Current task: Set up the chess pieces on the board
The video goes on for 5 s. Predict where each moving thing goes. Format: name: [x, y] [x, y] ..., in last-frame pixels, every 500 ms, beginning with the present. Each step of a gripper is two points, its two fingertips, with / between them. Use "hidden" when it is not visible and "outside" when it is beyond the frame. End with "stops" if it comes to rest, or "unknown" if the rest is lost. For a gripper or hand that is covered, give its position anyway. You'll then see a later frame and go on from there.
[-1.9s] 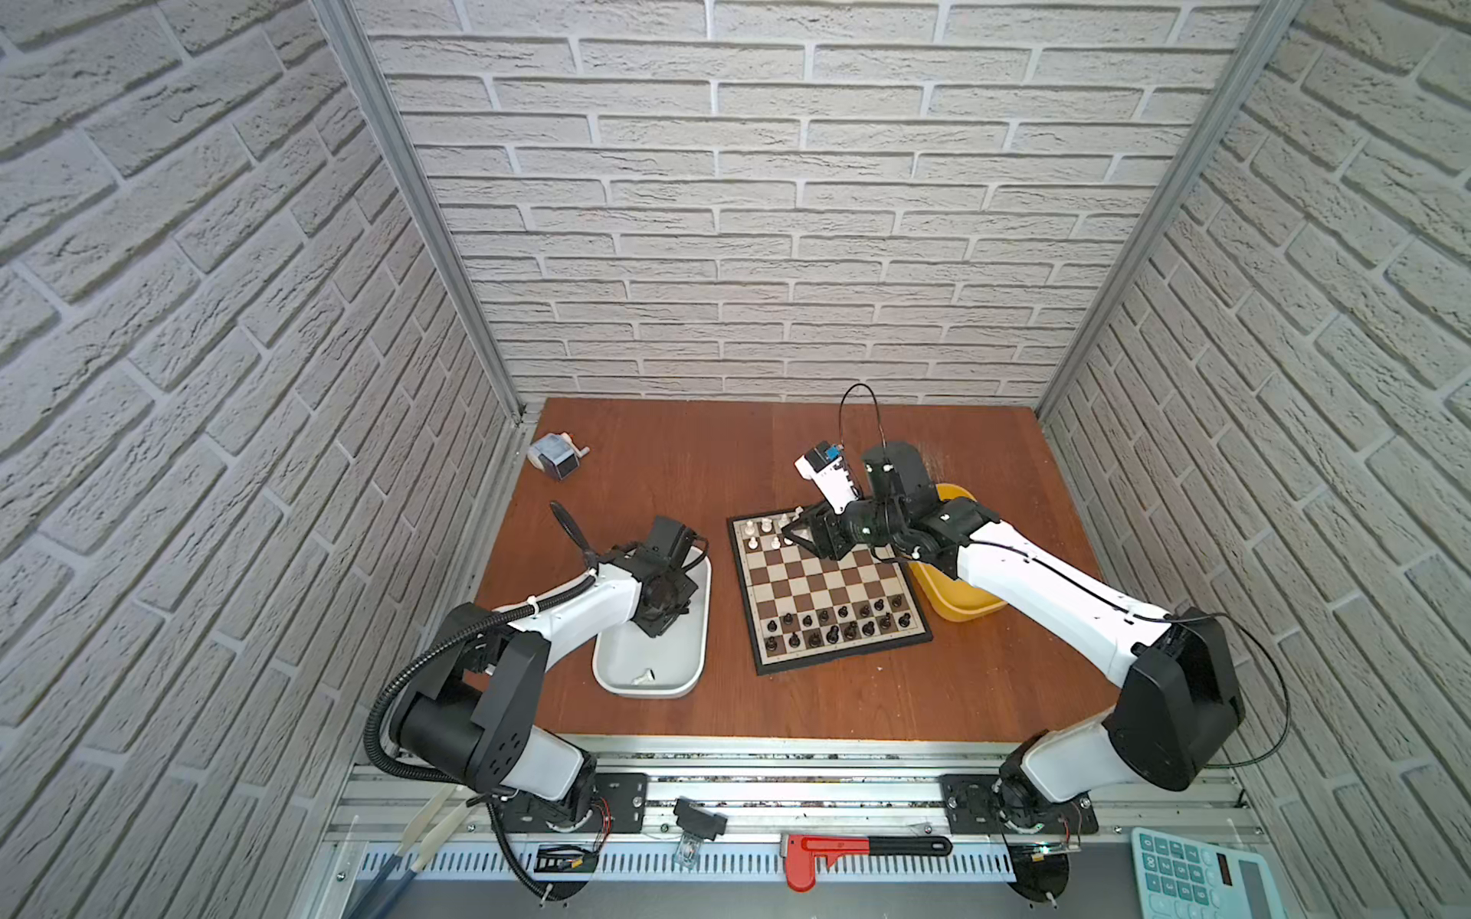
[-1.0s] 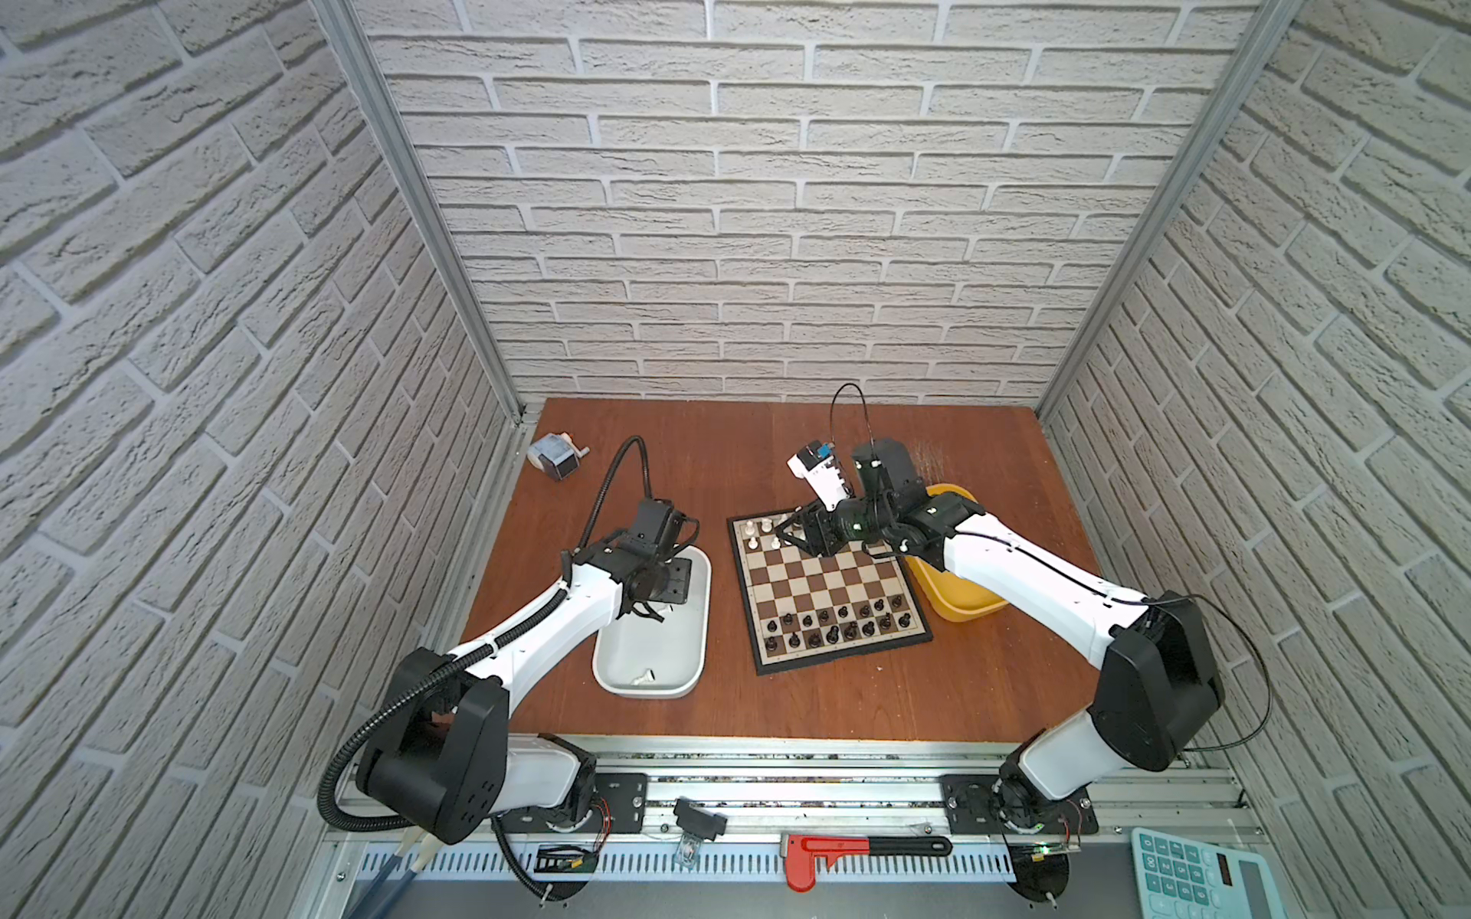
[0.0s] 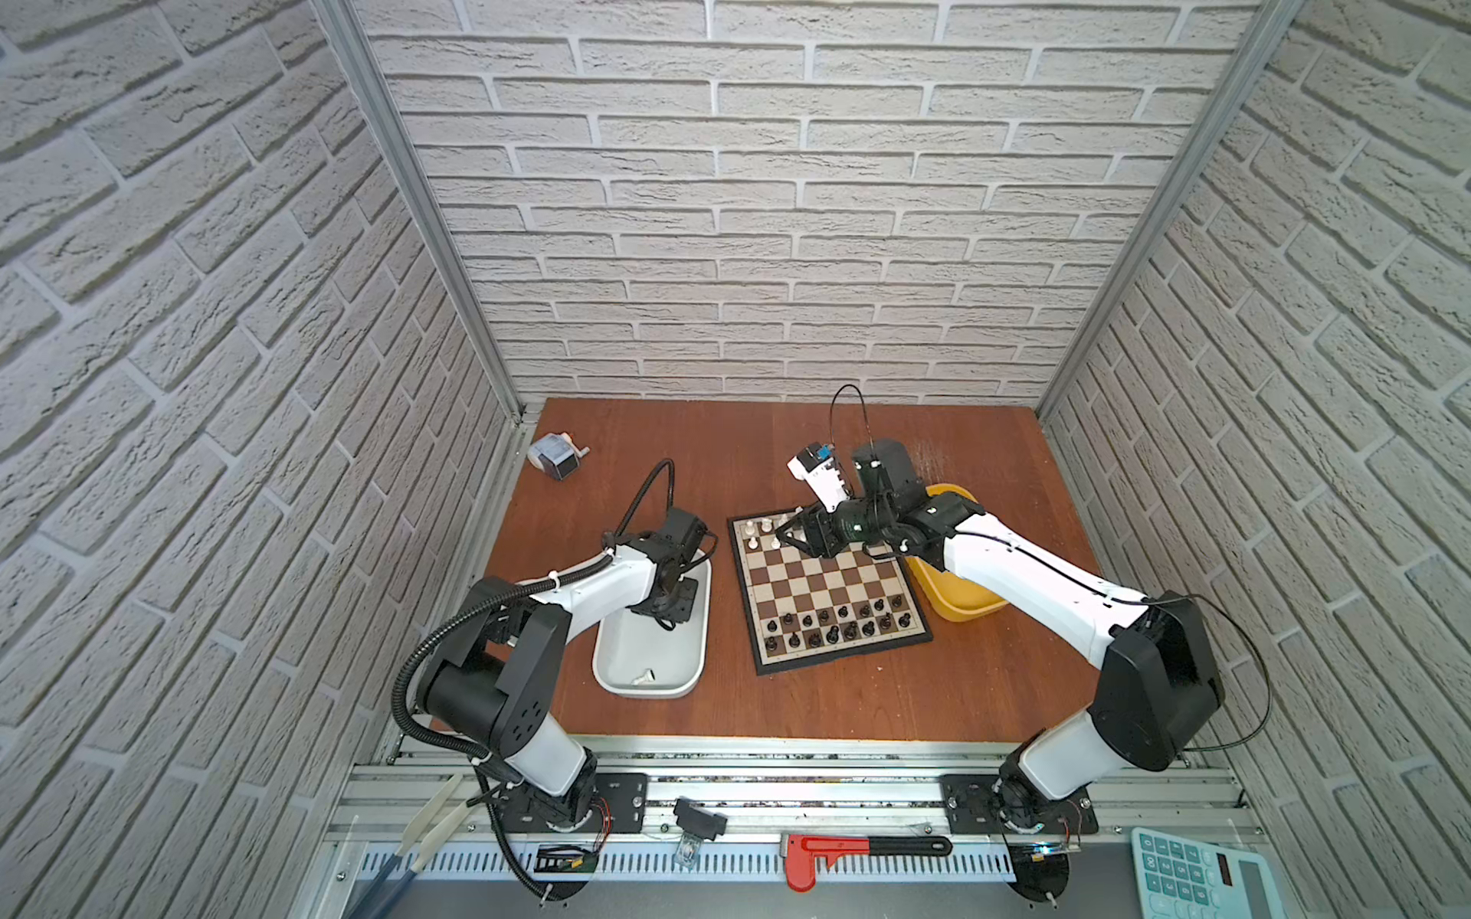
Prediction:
robot's left gripper: [656, 605]/[678, 608] [665, 609]/[678, 610] [660, 609]/[688, 611] [668, 616]/[686, 617] [668, 625]/[688, 625] [659, 636]/[682, 633] [667, 628]/[685, 627] [652, 621]/[675, 612] [632, 653]/[650, 646] [650, 648]/[659, 645] [665, 631]/[672, 628]

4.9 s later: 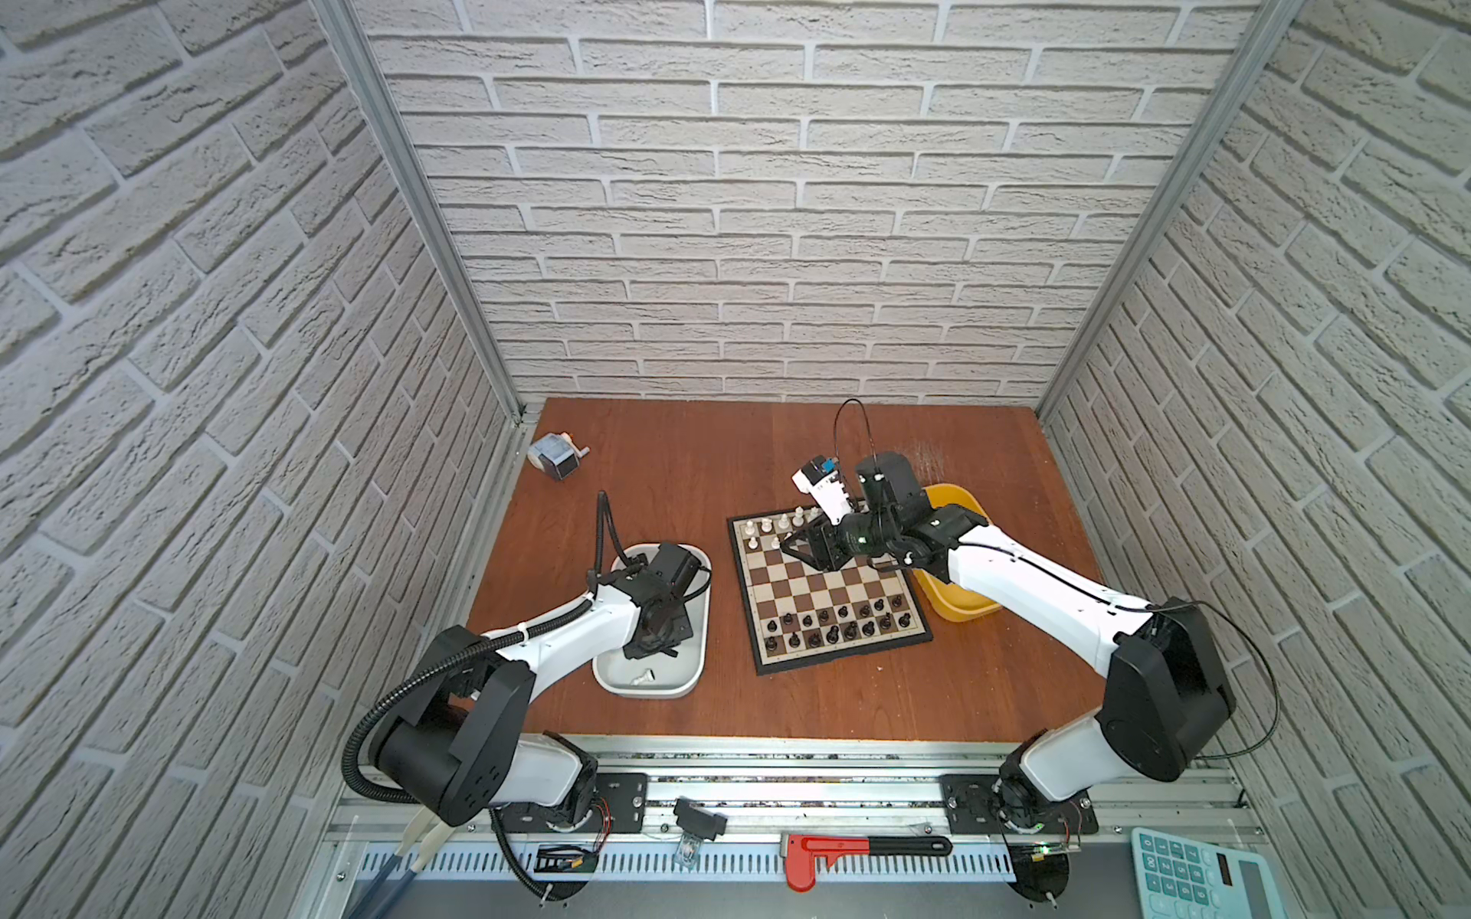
robot's left gripper: [660, 640]/[667, 636] [702, 535]/[710, 537] [772, 543]/[776, 551] [790, 545]/[793, 553] [791, 546]/[794, 554] [790, 545]/[793, 553] [779, 518]/[801, 569] [680, 481]/[731, 499] [676, 513]/[724, 525] stops
robot's right gripper: [780, 544]/[795, 534] [803, 503]/[819, 499] [807, 510]/[825, 503] [786, 536]/[801, 527] [786, 542]/[795, 536] [787, 544]/[790, 543] [788, 538]/[790, 537] [830, 508]/[833, 508] [860, 519]/[863, 518] [854, 526]/[856, 526] [850, 514]/[853, 514]

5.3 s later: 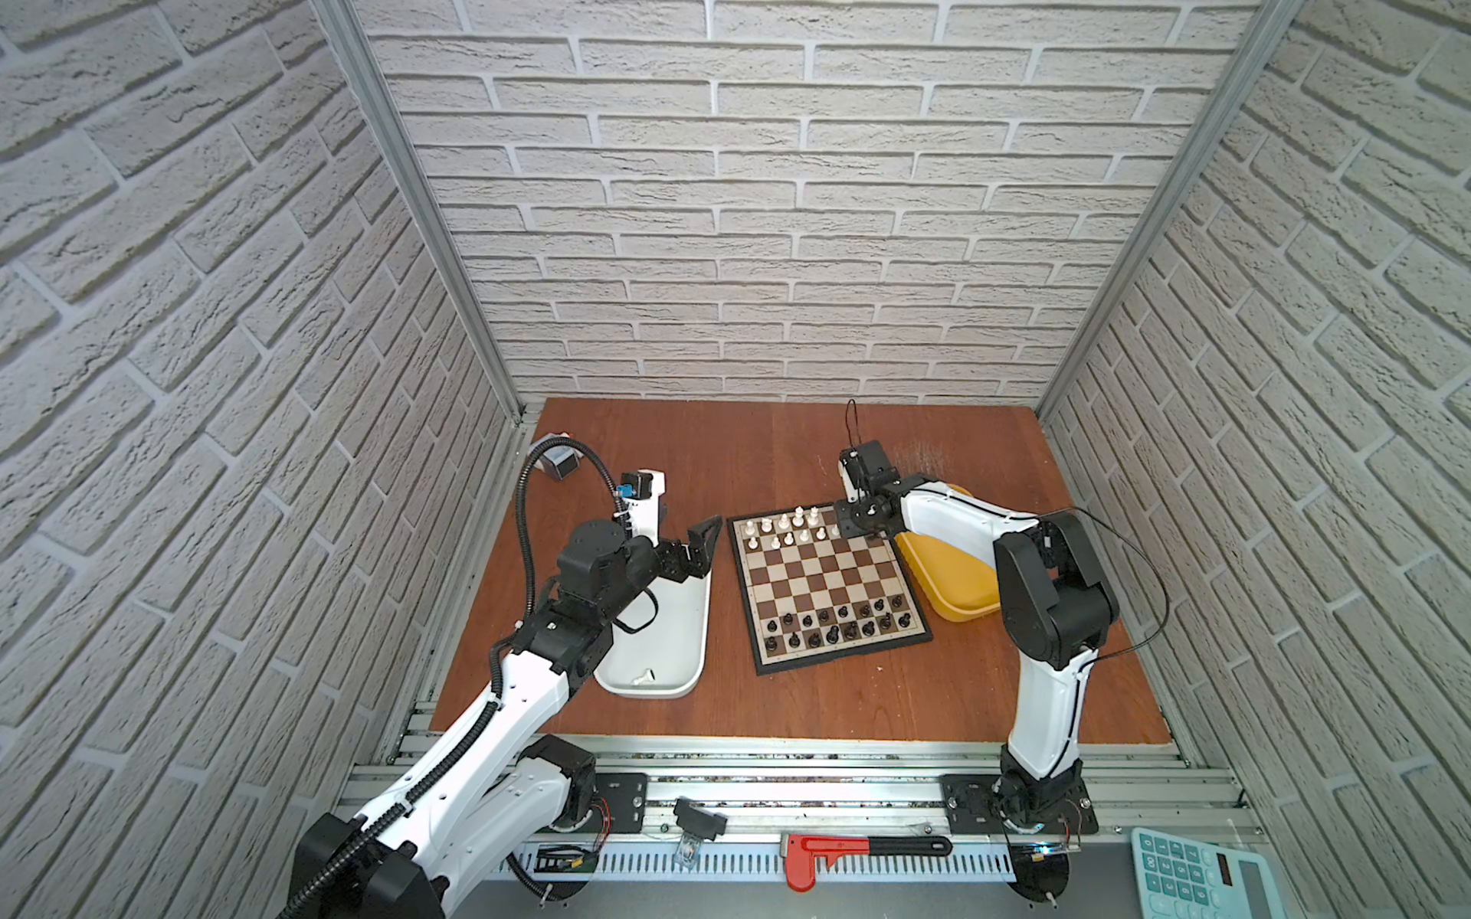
robot's left gripper: [668, 511]/[717, 519] [667, 510]/[716, 518] [665, 510]/[715, 516] [653, 533]/[707, 530] [614, 660]/[640, 645] [614, 696]/[630, 683] [614, 608]/[635, 597] [604, 627]/[637, 617] [611, 632]/[632, 621] [633, 633]/[635, 630] [648, 683]/[664, 629]
robot's right gripper: [851, 516]/[853, 515] [851, 518]/[854, 518] [848, 521]/[858, 519] [850, 476]/[863, 474] [825, 487]/[840, 483] [827, 490]/[841, 487] [826, 488]/[839, 485] [776, 530]/[792, 524] [765, 541]/[779, 535] [770, 547]/[783, 541] [777, 548]/[788, 541]

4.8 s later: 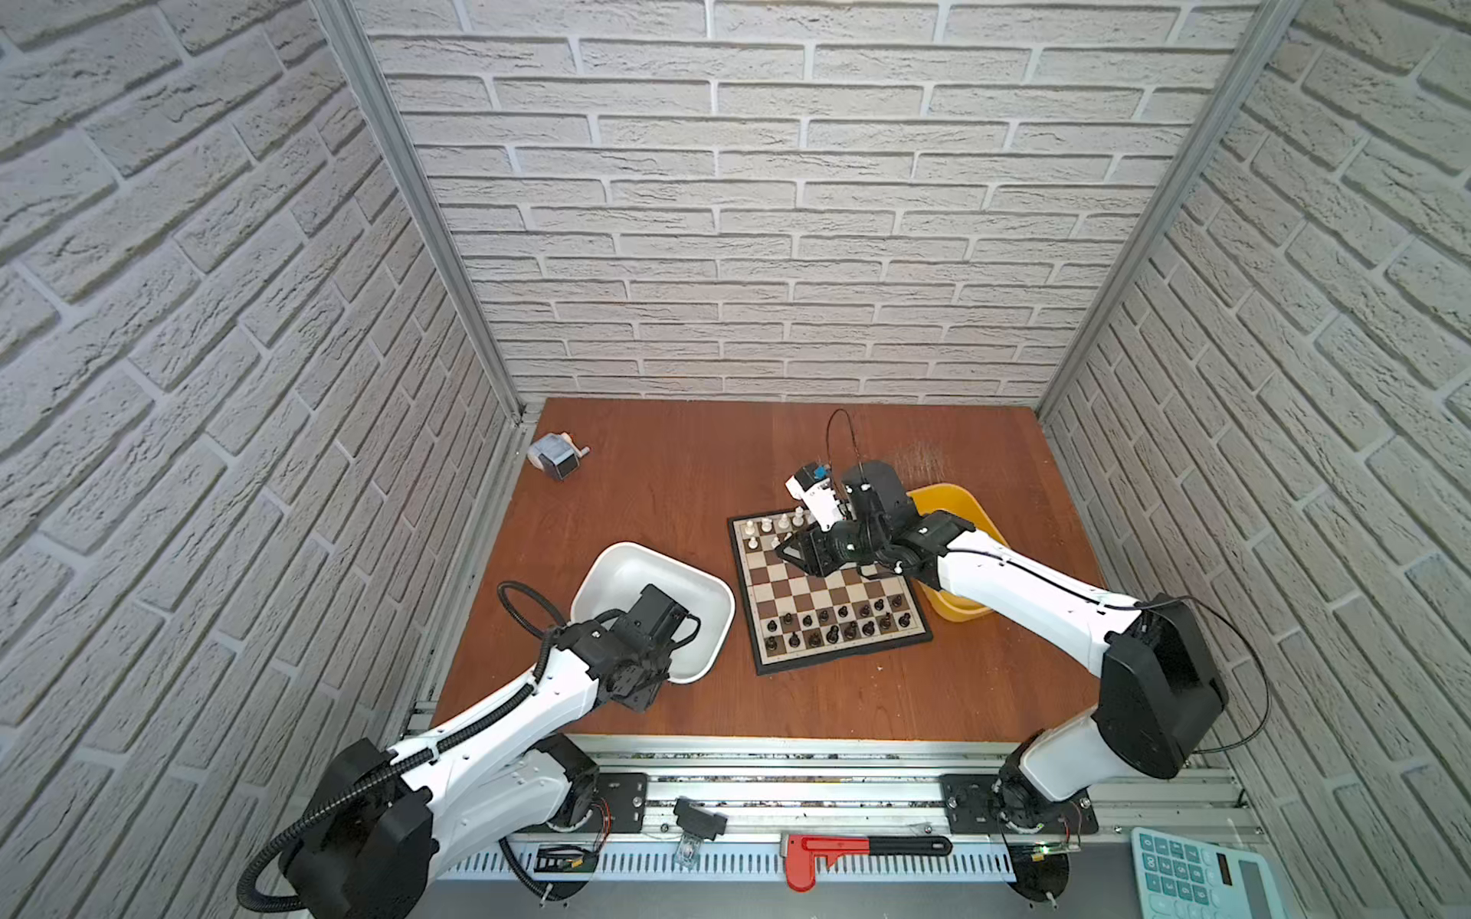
robot's left gripper: [652, 674]/[654, 668] [630, 655]/[658, 597] [600, 597]/[655, 568] [602, 640]/[640, 626] [628, 628]/[640, 621] [622, 608]/[640, 599] [602, 619]/[632, 605] [596, 614]/[624, 604] [603, 602]/[616, 597] [623, 596]/[627, 594] [666, 560]/[670, 558]

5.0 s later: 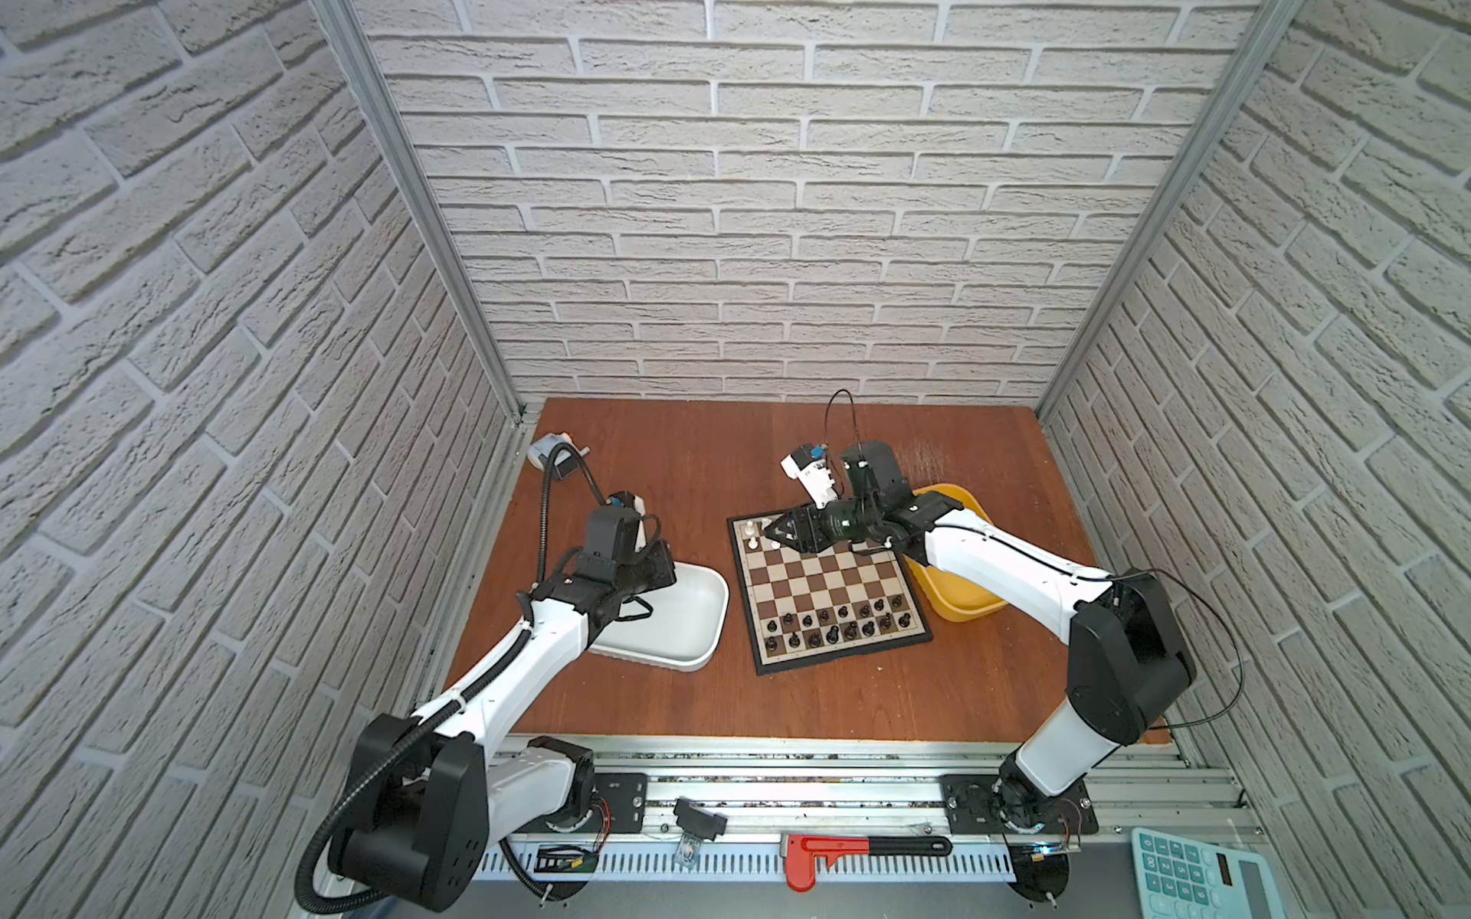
robot's left gripper: [666, 560]/[670, 558] [764, 541]/[767, 544] [788, 549]/[790, 553] [787, 548]/[789, 552] [785, 548]/[787, 552] [779, 526]/[794, 556] [736, 444]/[765, 454] [813, 467]/[813, 468] [827, 467]/[823, 469] stops
robot's right gripper: [765, 529]/[777, 524] [776, 531]/[794, 522] [783, 537]/[799, 529] [785, 543]/[796, 539] [781, 542]/[787, 540] [787, 536]/[792, 535] [825, 472]/[828, 473] [836, 459]/[836, 461] stops

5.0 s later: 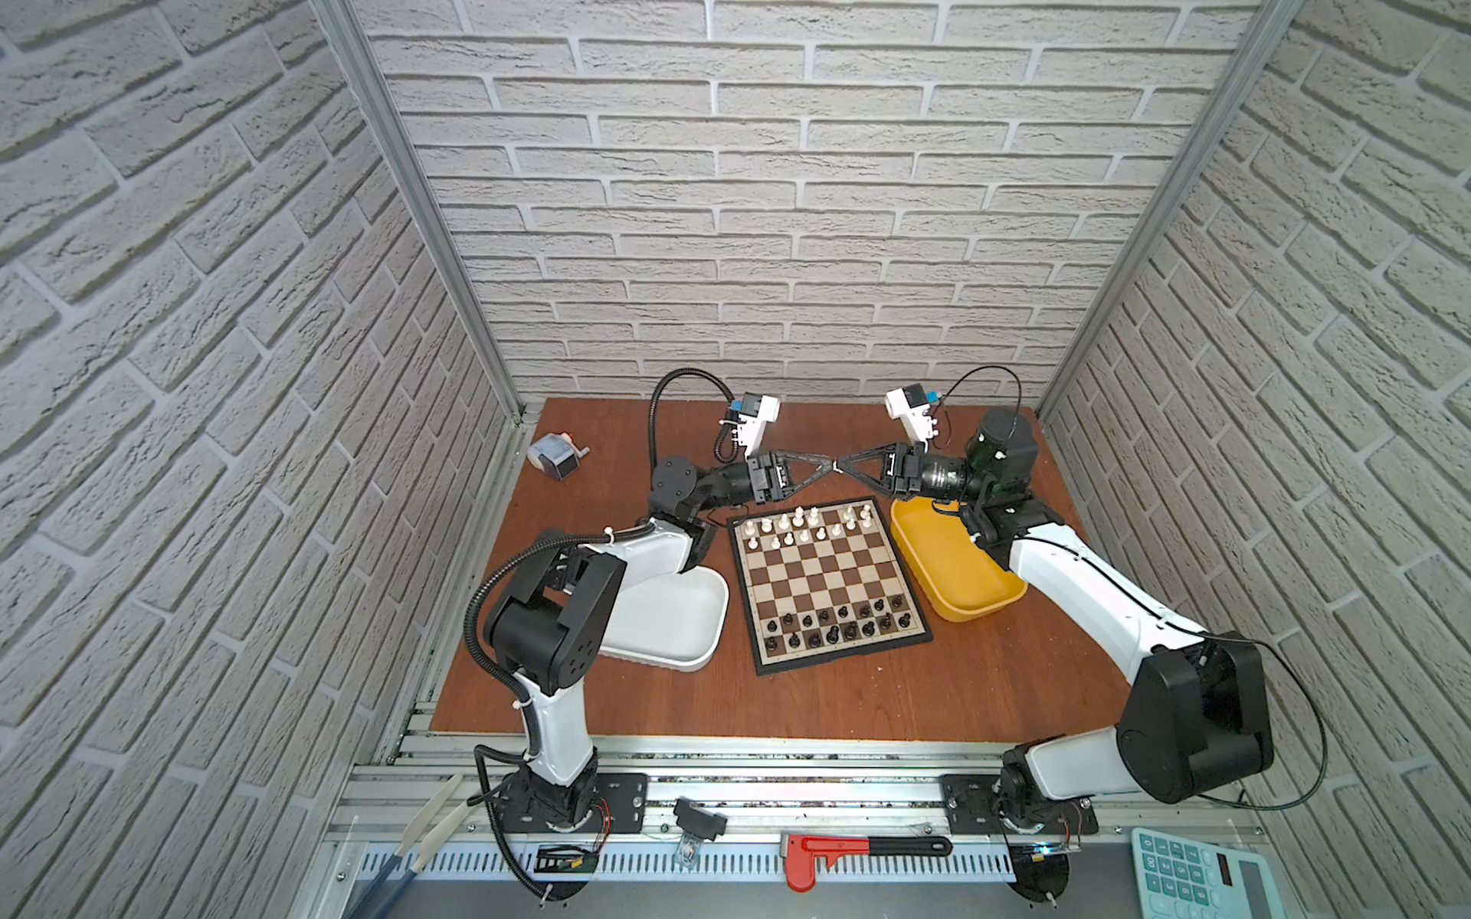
white chess pawn: [830, 464] [830, 462] [830, 462] hidden hidden [837, 531] stops
robot's left gripper: [832, 466]/[831, 466] [831, 462]/[831, 462] [825, 462]/[828, 462] [846, 475]/[850, 477] [830, 510]/[834, 512] [837, 508]/[841, 510] [835, 514]/[839, 516] [832, 512]/[840, 516] [837, 496]/[853, 503] [773, 459]/[826, 478] [565, 549]/[620, 532]
robot's right gripper: [838, 458]/[837, 460] [837, 455]/[837, 457] [854, 433]/[865, 437] [889, 466]/[920, 469] [890, 484]/[924, 485] [883, 490]/[915, 491] [881, 492]/[913, 492] [881, 492]/[911, 492] [880, 492]/[910, 492] [907, 469]/[958, 471] [951, 555]/[1011, 557]

